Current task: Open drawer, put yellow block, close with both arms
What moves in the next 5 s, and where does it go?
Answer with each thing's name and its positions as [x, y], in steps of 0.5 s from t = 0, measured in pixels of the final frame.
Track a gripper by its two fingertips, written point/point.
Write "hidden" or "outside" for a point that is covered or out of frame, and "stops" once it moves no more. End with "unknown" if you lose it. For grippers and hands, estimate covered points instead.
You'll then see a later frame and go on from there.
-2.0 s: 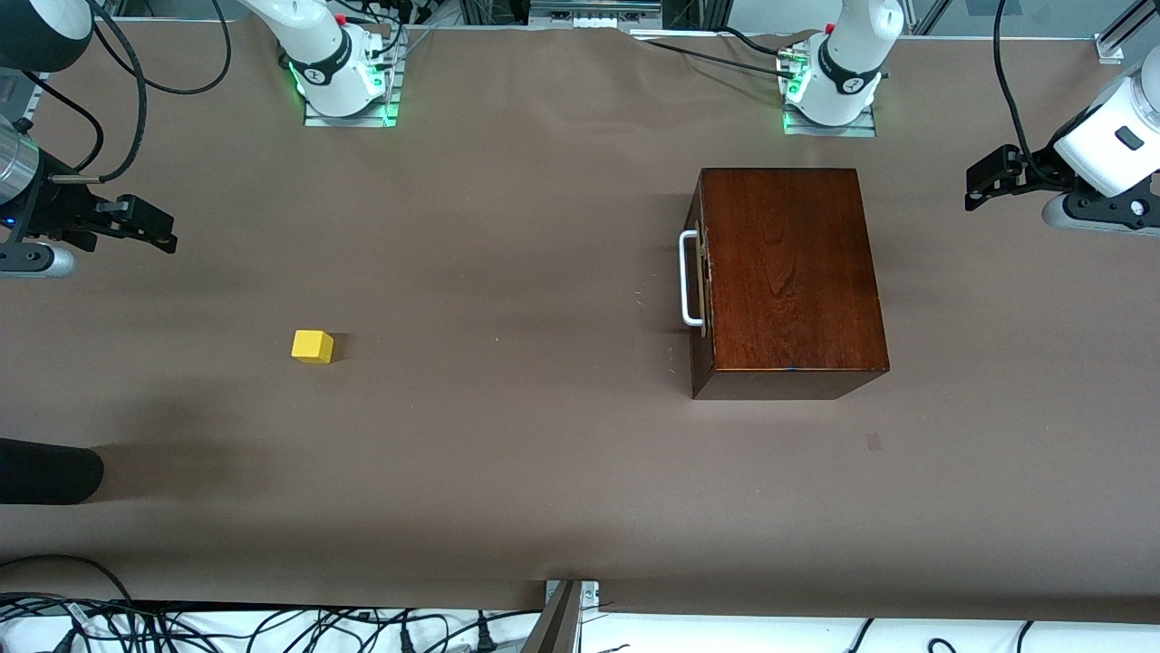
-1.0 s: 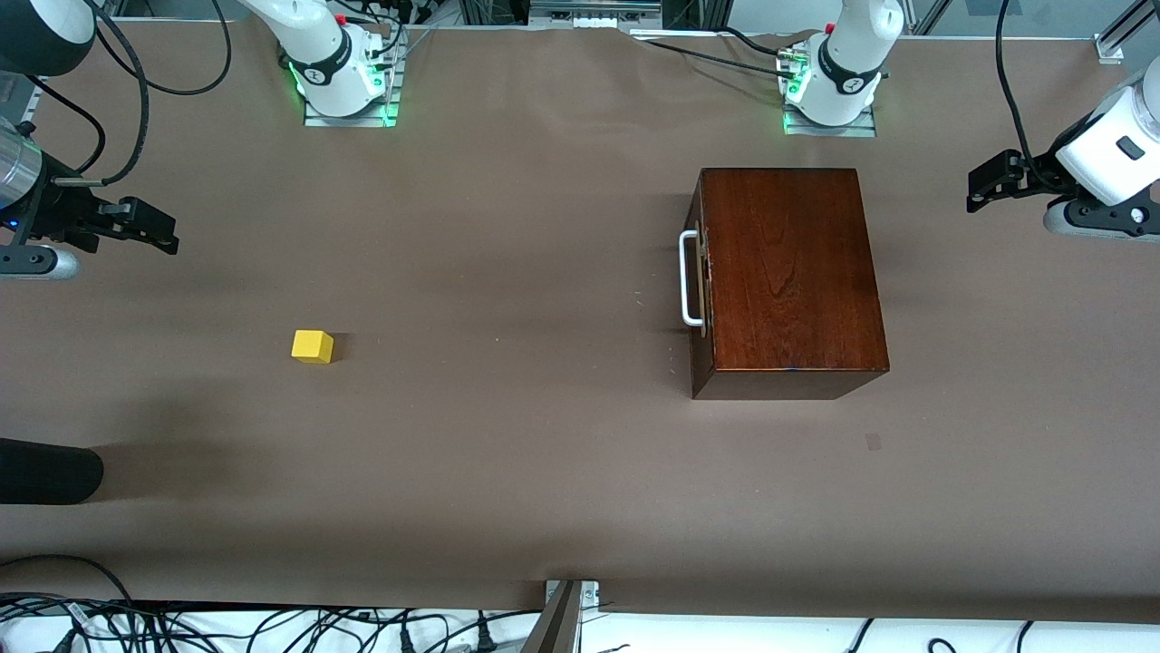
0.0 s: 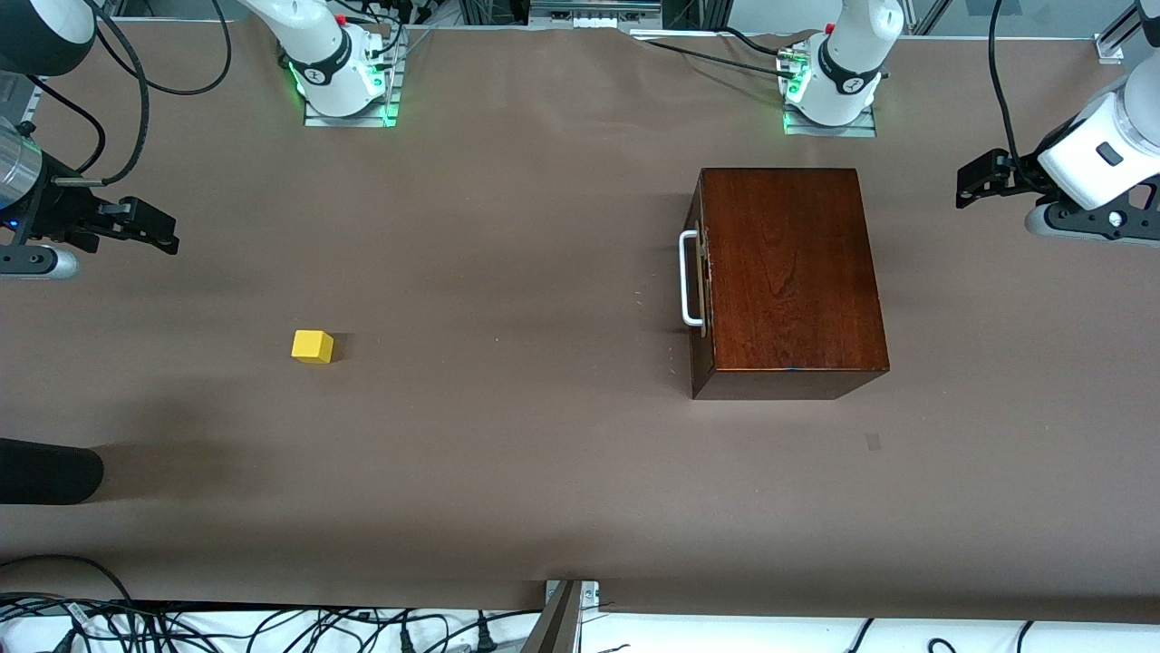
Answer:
wooden drawer with white handle: [778, 281] [778, 281] [778, 281] [778, 281] [778, 281] [778, 281] [778, 281] [777, 281] [764, 281] [732, 281] [719, 281]
robot's left gripper: [960, 198]/[1034, 207] [883, 184]/[952, 203] [758, 207]/[821, 231] [653, 240]/[711, 250] [642, 267]/[695, 271] [641, 271]/[693, 273] [637, 276]/[688, 277] [637, 282]/[686, 283] [616, 283]/[667, 282] [588, 284]/[638, 280] [568, 283]/[619, 280]
robot's right gripper: [99, 245]/[172, 247] [100, 246]/[173, 247] [118, 248]/[190, 247] [146, 249]/[219, 244] [147, 249]/[220, 244] [147, 249]/[220, 244] [151, 254]/[223, 249] [147, 263]/[219, 259] [152, 263]/[223, 258] [178, 284]/[243, 280] [218, 329]/[275, 328]

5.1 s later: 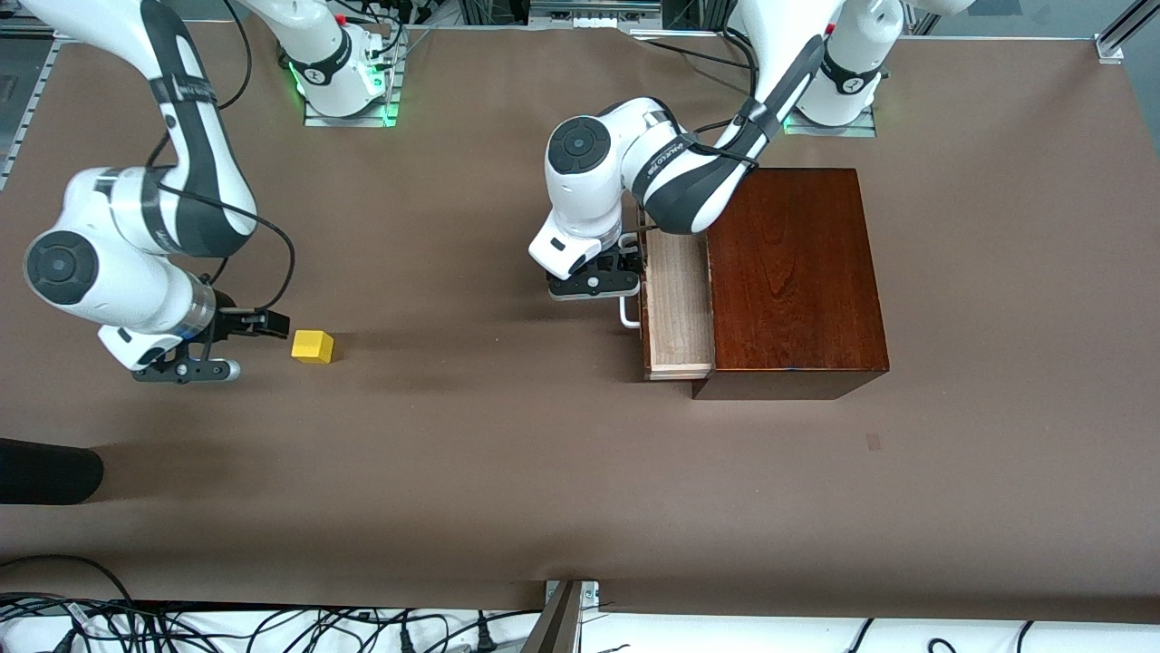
yellow block: [312, 346] [312, 346] [312, 346] [312, 346] hidden hidden hidden [643, 181] [664, 193] [674, 220] [670, 236]
robot's left gripper: [570, 283]/[621, 279] [642, 266]/[702, 265] [798, 226]/[867, 240] [922, 194]/[991, 213] [957, 207]/[1030, 225] [966, 238]/[1041, 256] [987, 230]/[1068, 244] [1008, 220]/[1087, 225] [1010, 220]/[1088, 224] [998, 217]/[1077, 222] [988, 215]/[1066, 223]
robot's right gripper: [226, 333]/[280, 332] [257, 346]/[306, 348] [273, 358]/[320, 360] [287, 349]/[332, 350] [300, 349]/[327, 349] [351, 348]/[378, 343] [461, 297]/[488, 278] [618, 208]/[633, 182] [668, 202]/[672, 177] [676, 235]/[675, 210] [671, 252]/[669, 228]

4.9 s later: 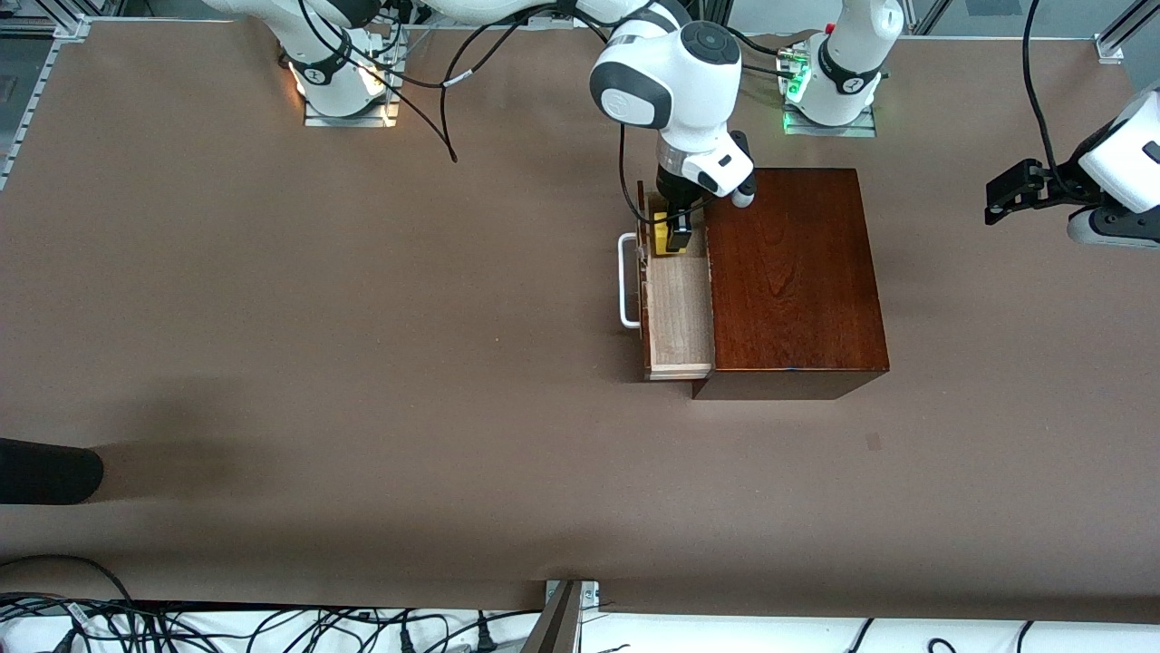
robot's left gripper: [991, 216]/[1069, 223] [982, 213]/[1060, 221] [971, 211]/[1049, 221] [968, 211]/[1045, 221] [968, 211]/[1046, 220] [962, 197]/[1038, 208] [881, 156]/[949, 177] [787, 159]/[833, 203] [667, 193]/[692, 250] [590, 222]/[599, 280] [551, 236]/[555, 292]
robot's right gripper: [673, 248]/[670, 224] [668, 262]/[665, 238] [666, 270]/[662, 235] [676, 240]/[680, 192] [508, 303]/[546, 240] [253, 348]/[317, 294] [133, 255]/[207, 220] [94, 220]/[168, 203] [88, 223]/[164, 211] stops

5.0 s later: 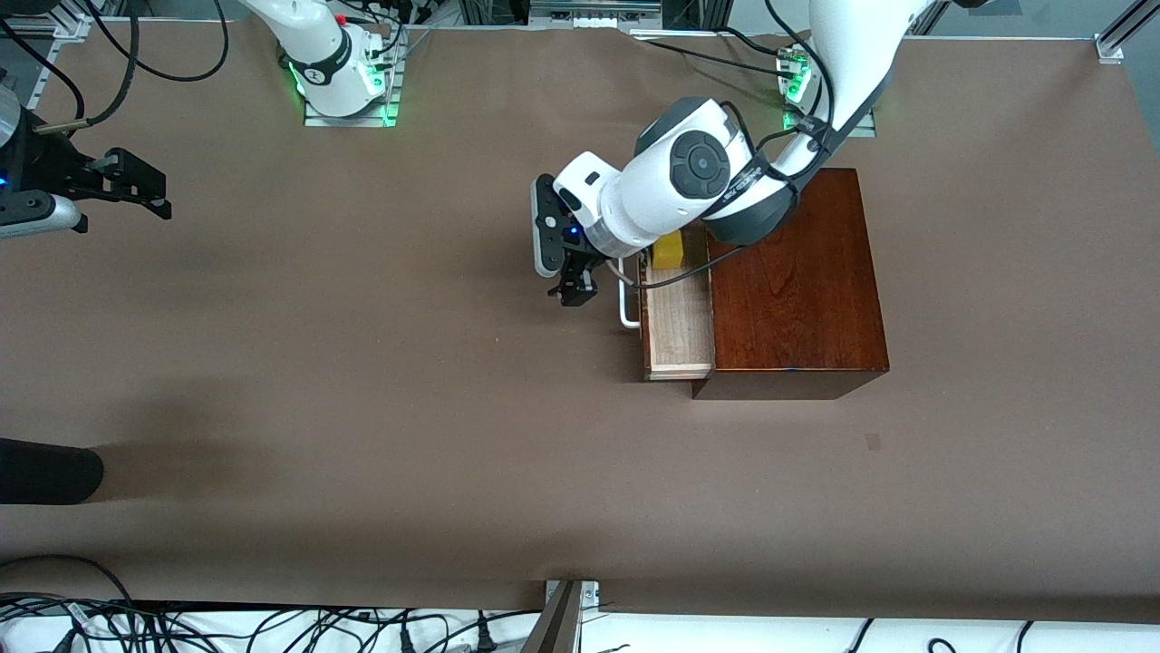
wooden drawer with white handle: [718, 281] [718, 281] [718, 281] [718, 281] [718, 281] [718, 281] [718, 281] [733, 281] [758, 281] [767, 281] [776, 281]
robot's left gripper: [550, 237]/[554, 292] [545, 244]/[546, 296] [547, 246]/[548, 297] [566, 246]/[565, 297] [583, 248]/[583, 299] [600, 255]/[601, 305] [612, 255]/[614, 306] [629, 254]/[629, 305] [652, 253]/[653, 304] [668, 256]/[669, 307] [677, 258]/[678, 309]

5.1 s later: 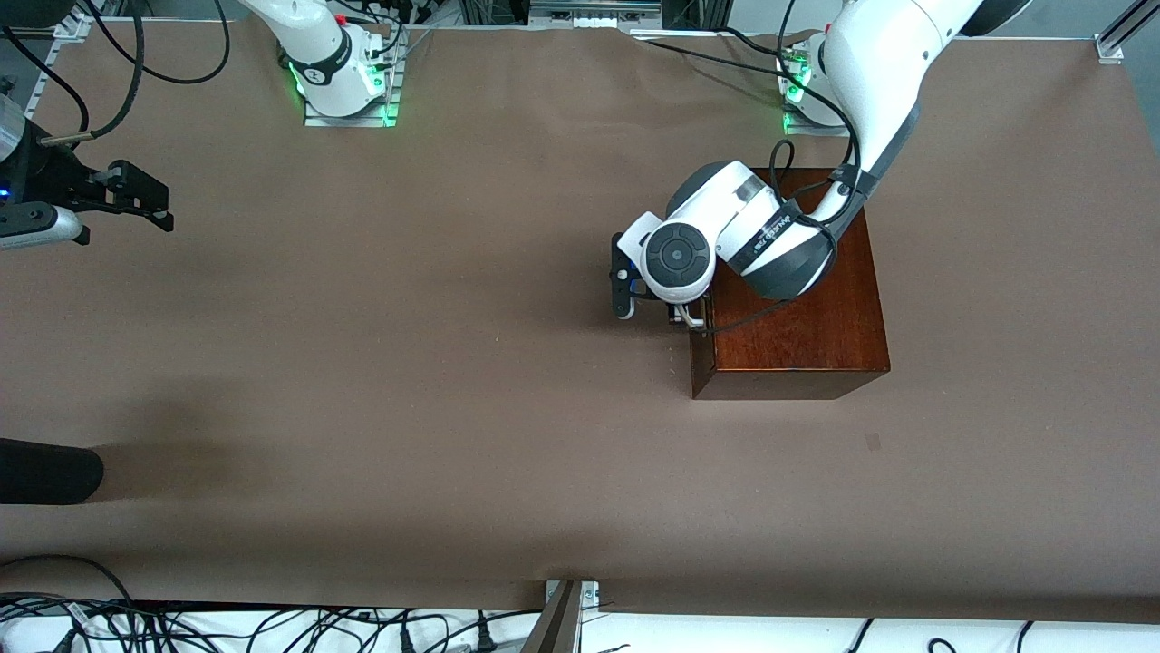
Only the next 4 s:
robot's left gripper: [678, 258]/[679, 309] [673, 256]/[674, 307] [650, 235]/[654, 293] [775, 232]/[796, 293] [881, 213]/[931, 267] [969, 222]/[1045, 250] [961, 226]/[1038, 222] stops

